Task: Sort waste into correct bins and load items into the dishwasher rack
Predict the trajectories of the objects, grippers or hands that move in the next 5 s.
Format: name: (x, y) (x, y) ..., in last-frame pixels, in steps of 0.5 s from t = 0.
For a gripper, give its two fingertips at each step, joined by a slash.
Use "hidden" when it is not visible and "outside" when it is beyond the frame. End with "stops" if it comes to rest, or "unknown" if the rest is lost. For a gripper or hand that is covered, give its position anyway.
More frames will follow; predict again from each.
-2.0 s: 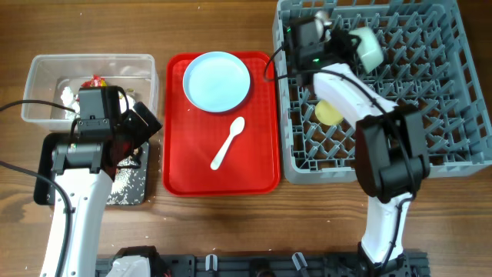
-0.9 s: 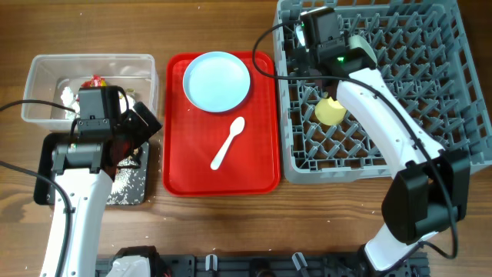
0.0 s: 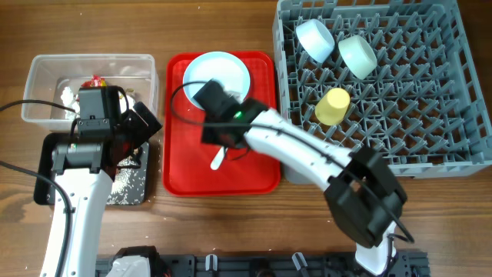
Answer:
white plastic spoon: (228, 142) (228, 142) (228, 142) (229, 141) (229, 138) (245, 135) (318, 127) (374, 122) (358, 128) (358, 128) hidden
robot's right gripper: (207, 135)/(223, 138) (223, 134)/(237, 139) (227, 135)/(236, 139) (231, 138)/(235, 139) (232, 139)/(233, 139) (232, 109)/(233, 109) (349, 90)/(350, 90) (371, 106)/(372, 106) (356, 106)/(375, 104) (327, 42)/(337, 43) (214, 80)/(247, 79)

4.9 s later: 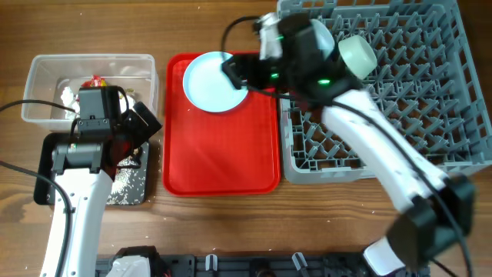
light blue plate: (217, 82) (217, 82) (217, 82) (217, 82) (214, 81) (227, 51) (287, 57) (358, 73) (399, 84) (396, 90) (397, 90)
robot's right gripper: (222, 68)/(250, 66) (225, 90)/(247, 92) (233, 76)/(252, 80) (244, 82)/(250, 83) (246, 81)/(246, 81) (256, 48)/(257, 48) (430, 30)/(430, 30) (445, 39)/(445, 39) (432, 66)/(435, 64) (413, 63)/(453, 45) (353, 37)/(401, 22)

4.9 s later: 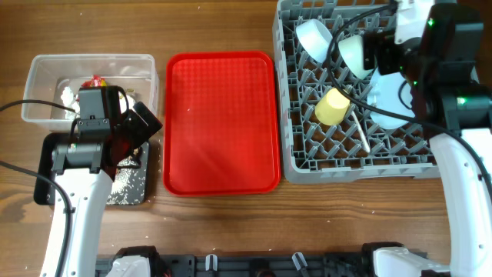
robot's left gripper: (118, 145)/(149, 118) (118, 145)/(149, 118) (118, 145)/(149, 118) (118, 145)/(149, 118) (118, 145)/(149, 118) (118, 145)/(149, 118) (118, 145)/(149, 118) (118, 145)/(149, 118) (107, 142)/(139, 114) (90, 176)/(124, 152) (114, 153)/(143, 141)
robot's right gripper: (362, 35)/(413, 21) (348, 38)/(395, 23) (358, 35)/(411, 19) (380, 128)/(447, 104) (341, 149)/(391, 129) (348, 141)/(389, 138) stops

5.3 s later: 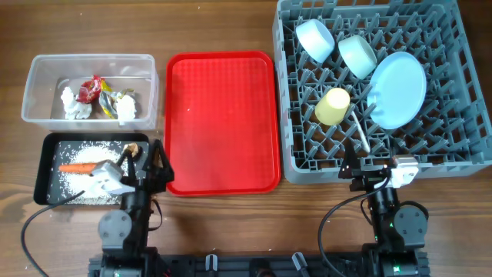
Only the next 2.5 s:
robot's left gripper: (127, 150)/(155, 140) (125, 148)/(165, 146) (120, 148)/(161, 146) (115, 149)/(156, 145) stops

